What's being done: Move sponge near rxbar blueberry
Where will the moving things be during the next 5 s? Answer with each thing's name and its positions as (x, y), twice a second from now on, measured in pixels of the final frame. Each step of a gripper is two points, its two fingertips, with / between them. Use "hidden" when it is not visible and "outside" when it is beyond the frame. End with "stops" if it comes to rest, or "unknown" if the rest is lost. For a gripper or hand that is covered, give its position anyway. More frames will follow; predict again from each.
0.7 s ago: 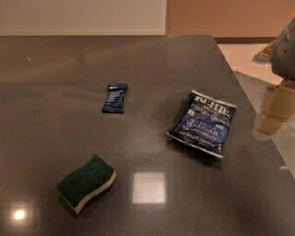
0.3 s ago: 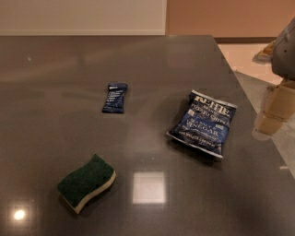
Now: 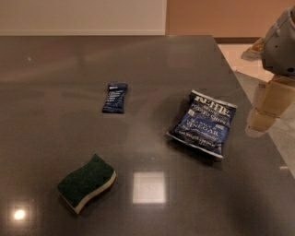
green and yellow sponge: (87, 183) (87, 183) (87, 183) (87, 183) (87, 183) (87, 183) (87, 183) (87, 183) (86, 185) (88, 177) (97, 150)
robot gripper: (242, 57)/(252, 135) (206, 60)/(225, 137) (173, 74)/(200, 150) (141, 94)/(175, 168) (110, 113)/(151, 186) (97, 124)/(138, 195) (83, 135)/(126, 205) (73, 144)/(117, 211) (78, 158)/(107, 203) (88, 161)/(102, 187) (97, 136)/(110, 160)

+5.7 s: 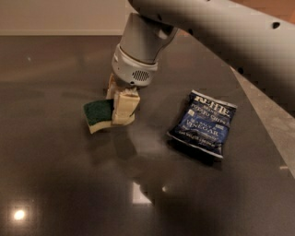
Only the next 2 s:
green and yellow sponge: (109, 114) (115, 108) (121, 101) (127, 99) (130, 106)
robot gripper: (110, 102)/(120, 124) (117, 97)/(125, 117) (123, 92)/(129, 111) (127, 86)/(132, 109) (127, 77)/(131, 114)

